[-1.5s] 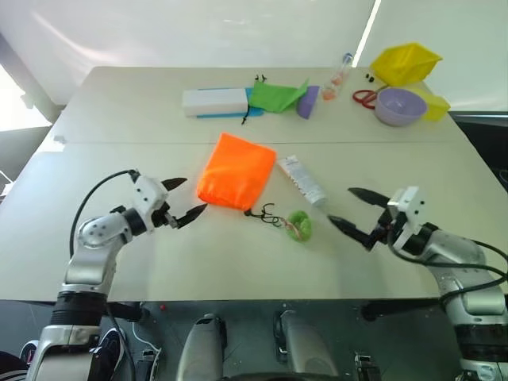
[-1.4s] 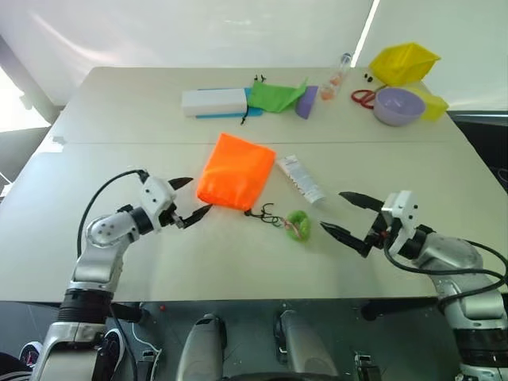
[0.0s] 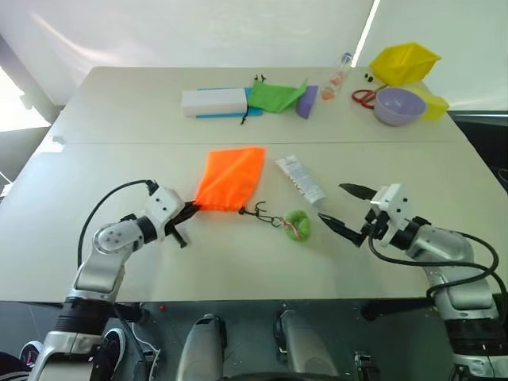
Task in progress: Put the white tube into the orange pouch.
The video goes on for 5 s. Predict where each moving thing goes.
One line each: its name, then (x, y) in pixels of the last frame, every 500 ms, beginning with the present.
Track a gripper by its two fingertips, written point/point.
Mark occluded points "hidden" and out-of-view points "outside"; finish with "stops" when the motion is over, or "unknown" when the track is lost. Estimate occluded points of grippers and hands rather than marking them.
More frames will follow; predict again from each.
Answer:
orange drawstring pouch: (230, 179) (233, 180) (233, 180) (233, 180) (233, 177) (235, 174) (238, 169) (242, 172) stops
white tube: (302, 180) (302, 180) (301, 178) (293, 181) (253, 226) (263, 208) (281, 192) (274, 210) (262, 198) (253, 192) (244, 187)
green fuzzy drawstring pull: (298, 226) (298, 226) (298, 226) (298, 226) (296, 222) (293, 218) (288, 212) (296, 211) (296, 211) hidden hidden
left gripper: (198, 203)/(201, 206) (205, 206)/(207, 209) (206, 206)/(209, 209) (207, 205)/(210, 208) (211, 201)/(214, 204) (223, 199)/(226, 202) (243, 196)/(245, 198) (246, 192)/(248, 194) (245, 202)/(246, 204) stops
right gripper: (338, 185)/(317, 213) (322, 179)/(298, 194) (315, 191)/(299, 197) (316, 190)/(296, 200) (277, 229)/(263, 247) (282, 209)/(267, 224) (294, 194)/(279, 207) (292, 211)/(277, 228) (275, 197)/(261, 212) (269, 194)/(255, 209) (261, 193)/(247, 206)

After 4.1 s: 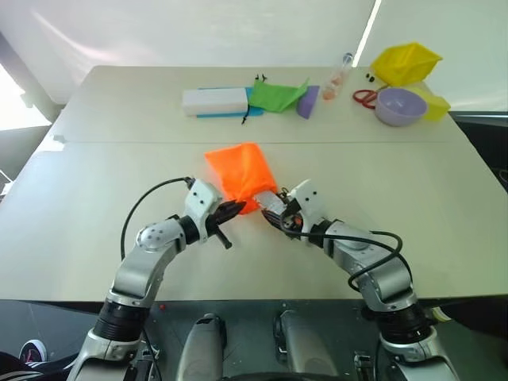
orange drawstring pouch: (241, 175) (240, 174) (239, 173) (237, 174) (234, 178) (233, 179) (233, 181) (236, 184) stops
white tube: (260, 197) (252, 191) (243, 186) (237, 183) (235, 183) (233, 185) (233, 186) hidden hidden hidden hidden
green fuzzy drawstring pull: (296, 211) hidden hidden hidden (292, 214) (294, 209) (301, 209) (307, 213) (308, 211) (307, 207) (306, 202)
left gripper: (245, 202)/(247, 204) (243, 202)/(246, 205) (242, 203)/(244, 205) (235, 204)/(237, 207) (219, 207)/(221, 210) (212, 210)/(213, 212) (214, 214)/(216, 217) (222, 205)/(226, 215) (242, 178)/(247, 196) (263, 195)/(262, 210) (279, 210)/(275, 219)
right gripper: (275, 195)/(261, 210) (267, 194)/(253, 208) (260, 192)/(245, 206) (267, 191)/(250, 206) (296, 189)/(275, 210) (298, 203)/(287, 214) (302, 208)/(298, 214) (308, 213)/(304, 219) (309, 211)/(306, 217) (309, 207)/(305, 213) (308, 202)/(304, 208)

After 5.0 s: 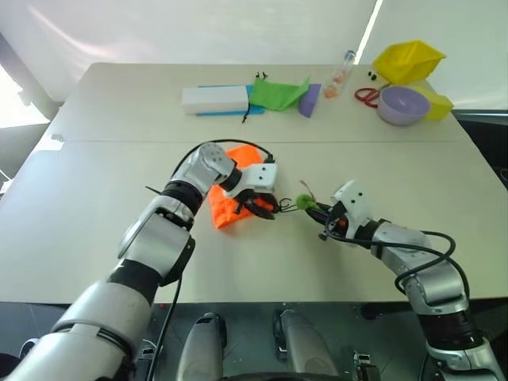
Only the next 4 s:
green fuzzy drawstring pull: (306, 202) (306, 201) (305, 200) (305, 199) (315, 195) (327, 191) (327, 192) (321, 194) (316, 196)
left gripper: (279, 210)/(275, 219) (280, 209)/(276, 218) (280, 209)/(277, 218) (280, 210)/(277, 216) (269, 209)/(268, 214) (251, 209)/(249, 214) (223, 201)/(226, 209) (188, 188)/(202, 201) (160, 177)/(182, 194)
right gripper: (308, 202)/(304, 208) (308, 201)/(304, 207) (307, 200)/(303, 206) (307, 199)/(303, 206) (318, 195)/(314, 202) (329, 191)/(325, 198) (332, 193)/(324, 206) (330, 198)/(316, 220) (329, 202)/(310, 232)

